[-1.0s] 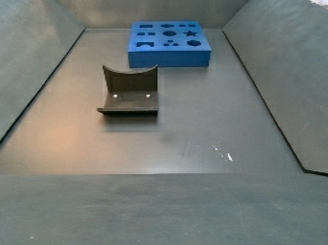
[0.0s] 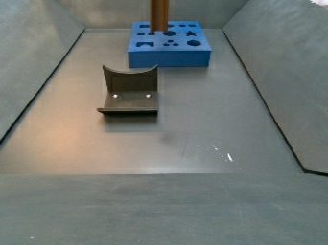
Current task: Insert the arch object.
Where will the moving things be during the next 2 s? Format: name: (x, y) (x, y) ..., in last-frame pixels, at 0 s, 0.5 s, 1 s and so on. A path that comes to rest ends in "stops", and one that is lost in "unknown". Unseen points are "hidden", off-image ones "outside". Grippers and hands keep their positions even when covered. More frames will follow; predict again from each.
brown arch-shaped peg: (159, 14) (152, 18) (148, 22) (146, 25) (145, 29)

